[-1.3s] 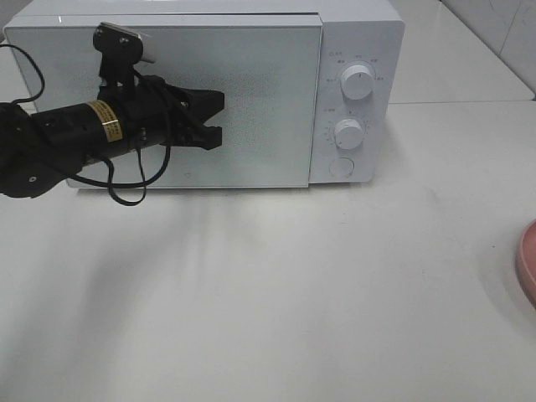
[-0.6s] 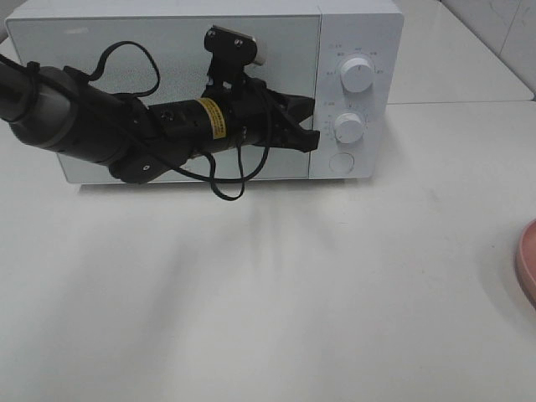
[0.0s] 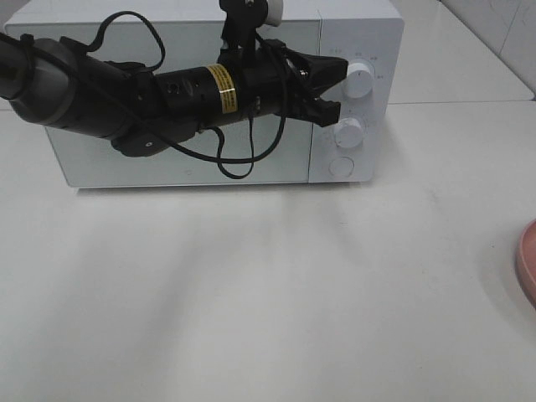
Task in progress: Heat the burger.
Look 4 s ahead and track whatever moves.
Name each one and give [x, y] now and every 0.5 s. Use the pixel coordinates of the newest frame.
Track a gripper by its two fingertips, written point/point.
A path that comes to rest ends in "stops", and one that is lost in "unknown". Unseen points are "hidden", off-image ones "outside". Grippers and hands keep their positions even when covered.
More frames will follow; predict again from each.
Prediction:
black robot gripper: [346, 69]/[339, 112] [279, 90]/[291, 114] [231, 117]/[239, 131] [147, 176]/[154, 187] [58, 224]/[64, 234] outside outside outside outside

